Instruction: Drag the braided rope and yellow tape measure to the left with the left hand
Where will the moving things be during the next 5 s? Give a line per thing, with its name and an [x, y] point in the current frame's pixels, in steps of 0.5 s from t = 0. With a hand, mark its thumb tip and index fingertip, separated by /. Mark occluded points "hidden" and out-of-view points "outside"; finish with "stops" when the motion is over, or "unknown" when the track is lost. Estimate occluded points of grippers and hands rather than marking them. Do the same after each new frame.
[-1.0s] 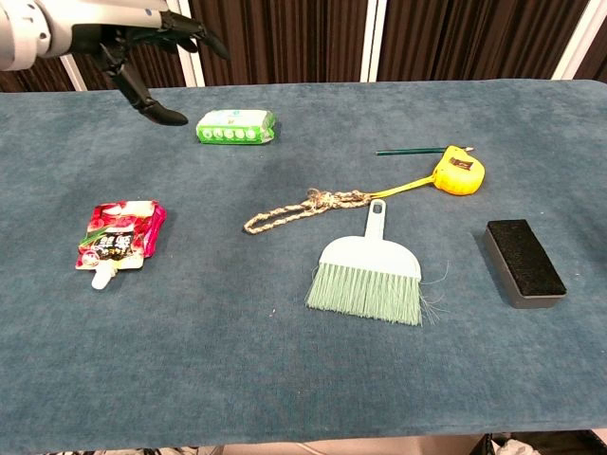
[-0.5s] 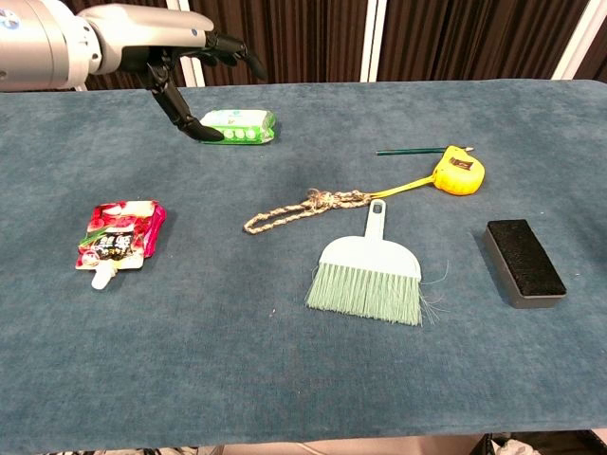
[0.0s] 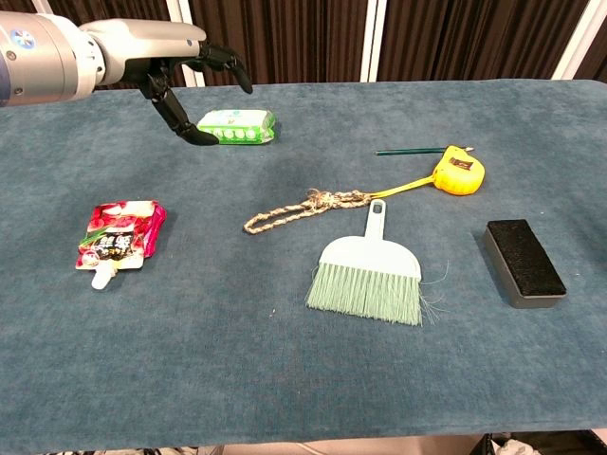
braided rope: [309, 207] [309, 207] [309, 207] [309, 207] [310, 207] [309, 204] [292, 169] [194, 126] [85, 105] [16, 115] [27, 154]
yellow tape measure: [458, 173] [458, 173] [458, 173] [458, 173] [458, 173] [458, 173] [447, 173] [351, 176] [255, 182] [172, 188] [164, 186]
black-fingered robot hand: [217, 141]/[250, 92] [179, 193]/[202, 163] [218, 222]/[233, 199] [254, 228]/[266, 212] [258, 230]/[267, 216] [255, 217]/[262, 210] [233, 165]/[238, 157] [124, 96]/[137, 86] outside outside outside

